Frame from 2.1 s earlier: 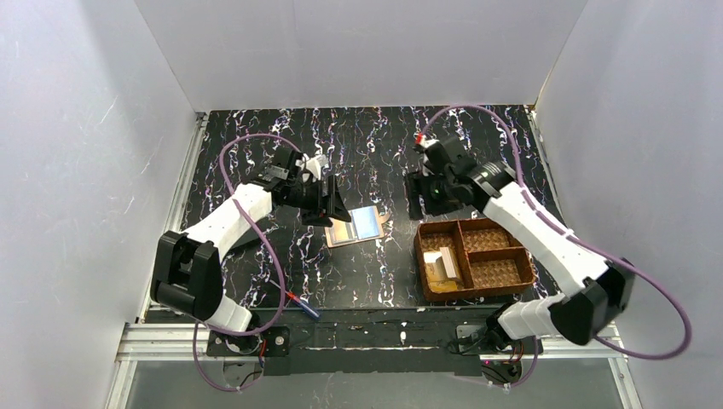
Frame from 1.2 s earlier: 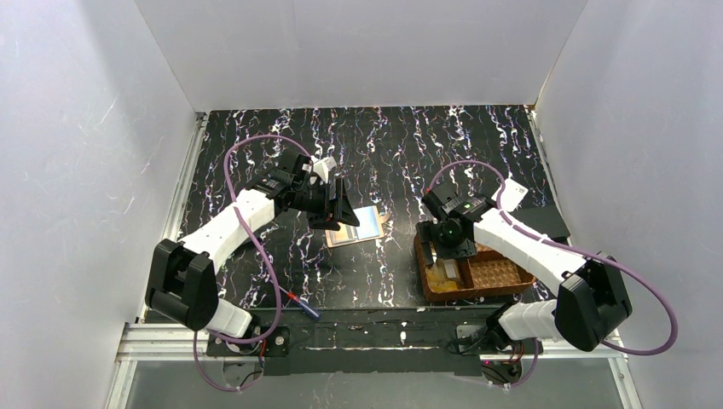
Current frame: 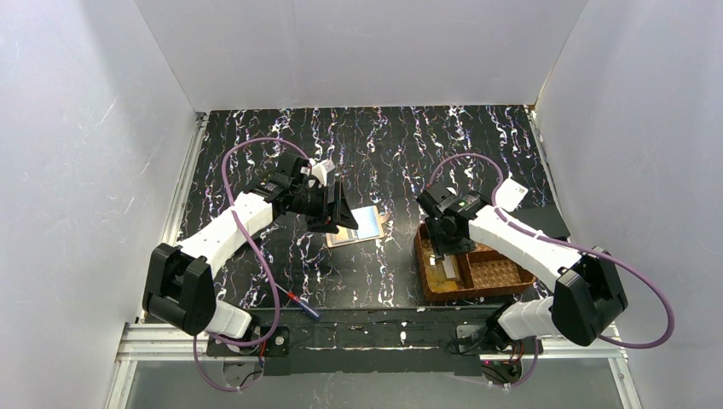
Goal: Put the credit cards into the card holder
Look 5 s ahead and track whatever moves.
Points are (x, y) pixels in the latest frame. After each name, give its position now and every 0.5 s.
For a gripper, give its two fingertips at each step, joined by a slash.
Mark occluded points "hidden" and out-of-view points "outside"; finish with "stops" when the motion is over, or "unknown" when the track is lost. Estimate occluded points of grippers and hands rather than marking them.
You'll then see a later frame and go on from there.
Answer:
robot's right gripper: (444, 257)/(460, 253) (445, 259)/(455, 255) (441, 262)/(451, 257) (445, 262)/(453, 259) (454, 261)/(458, 259) (459, 258)/(459, 258) (457, 262)/(460, 261) (455, 263)/(461, 260) (461, 262)/(461, 262) (462, 258)/(462, 258) (458, 256)/(458, 256)

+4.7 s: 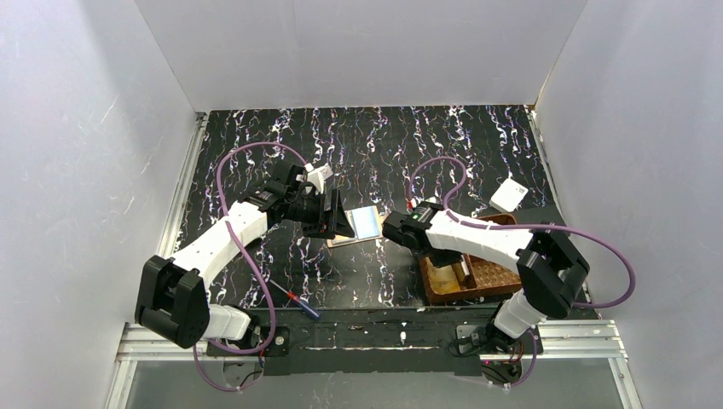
orange card with black stripe: (442, 267) (441, 265) (441, 254) (439, 241) (418, 226) (410, 212) (409, 207) (407, 202) stops
robot's left gripper: (335, 237)/(354, 234) (337, 237)/(355, 234) (353, 229)/(367, 221) (380, 221)/(391, 209) (390, 221)/(400, 211) (395, 214)/(403, 202) (413, 214)/(414, 213) (412, 205)/(412, 204) stops
robot's right gripper: (462, 258)/(462, 258) (455, 253)/(455, 253) (454, 242)/(454, 242) (446, 239)/(446, 239) (426, 222)/(426, 222) (422, 212)/(422, 212) (420, 210)/(420, 210) (415, 224)/(417, 227) (416, 220)/(417, 223) (416, 219)/(416, 221) (416, 215)/(416, 216)

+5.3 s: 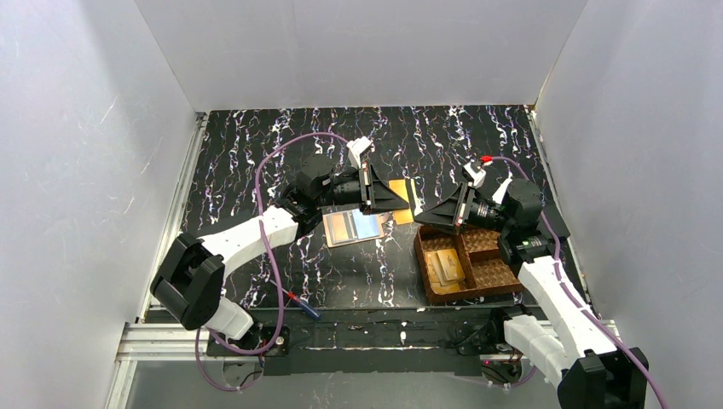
orange card with black stripe: (403, 201) (418, 216) (438, 235) (440, 237) (435, 234) (402, 228) (367, 222) (364, 225) stops
robot's left gripper: (409, 206)/(410, 205) (420, 228)/(420, 228) (439, 241)/(441, 239) (438, 247)/(447, 239) (404, 234)/(419, 226) (334, 221)/(345, 212) (342, 223)/(347, 219) (338, 230)/(341, 228) stops
robot's right gripper: (416, 215)/(416, 215) (427, 240)/(427, 240) (447, 252)/(447, 252) (464, 260)/(464, 260) (444, 245)/(444, 245) (390, 230)/(390, 230) (376, 225)/(376, 225) (376, 227)/(376, 227) stops

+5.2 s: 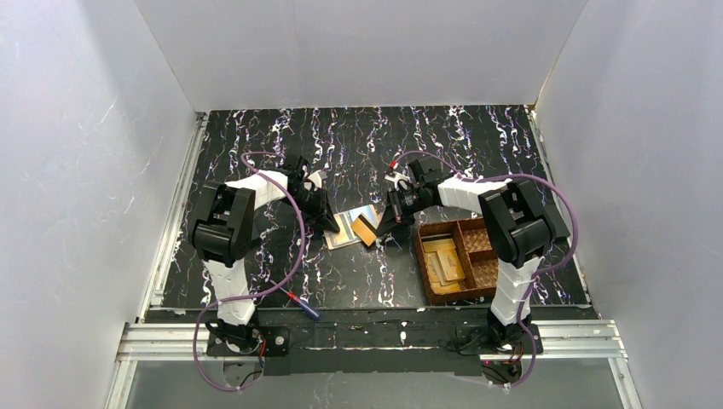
orange card with black stripe: (365, 229) (365, 230) (365, 230) (365, 233) (366, 234) (366, 235) (360, 229) (351, 221) (349, 223) stops
robot's right gripper: (377, 232)/(377, 232) (377, 234)/(377, 234) (376, 231)/(376, 231) (376, 236)/(376, 236) (378, 236)/(378, 236) (378, 239)/(378, 239) (372, 235)/(372, 235) (364, 225)/(364, 225) (360, 227)/(360, 227) (362, 223)/(370, 223) (358, 212)/(364, 212)

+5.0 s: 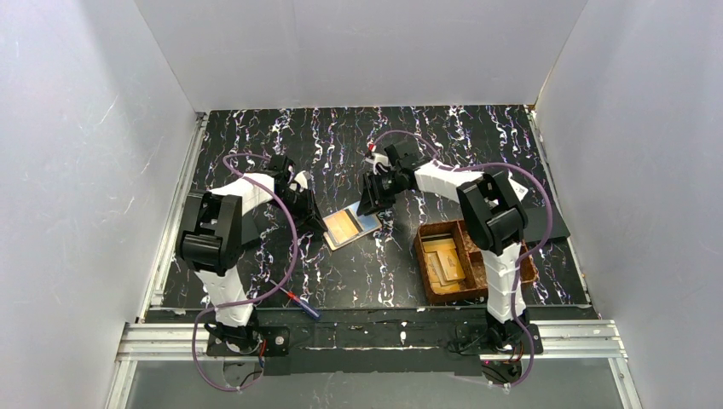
robot's left gripper: (324, 231)/(327, 230) (324, 236)/(326, 234) (324, 236)/(326, 234) (324, 236)/(326, 234) (324, 236)/(326, 235) (324, 236)/(326, 235) (316, 236)/(321, 234) (306, 231)/(319, 228) stops
robot's right gripper: (358, 213)/(364, 213) (352, 217)/(357, 217) (340, 224)/(343, 224) (351, 218)/(357, 218) (345, 223)/(351, 224) (339, 227)/(346, 226) (357, 207)/(376, 199) (436, 249)/(457, 245) (438, 258)/(454, 255) (435, 267)/(453, 265) (437, 268)/(448, 268)

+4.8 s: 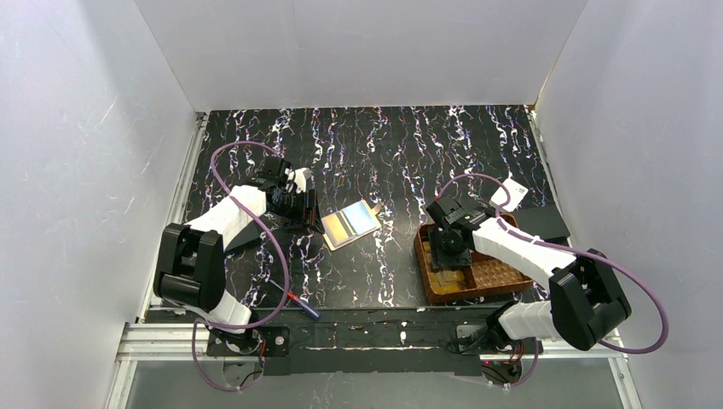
orange card with black stripe: (443, 267) (443, 267) (443, 267) (443, 267) (443, 267) (444, 266) (447, 266) (448, 266) (413, 228) (355, 174) (345, 163)
robot's left gripper: (309, 233)/(324, 231) (309, 233)/(324, 231) (310, 233)/(324, 231) (310, 234)/(324, 231) (310, 234)/(324, 232) (310, 234)/(324, 232) (310, 234)/(325, 232) (311, 234)/(325, 232) (323, 205)/(340, 199) (340, 181)/(348, 166) (341, 168)/(342, 165)
robot's right gripper: (437, 269)/(452, 268) (439, 266)/(440, 266) (445, 261)/(445, 261) (436, 266)/(448, 264) (442, 265)/(451, 264) (448, 260)/(458, 258) (459, 259)/(462, 258) (458, 258)/(458, 258) (433, 216)/(433, 216) (360, 166)/(360, 166) (352, 165)/(352, 165)

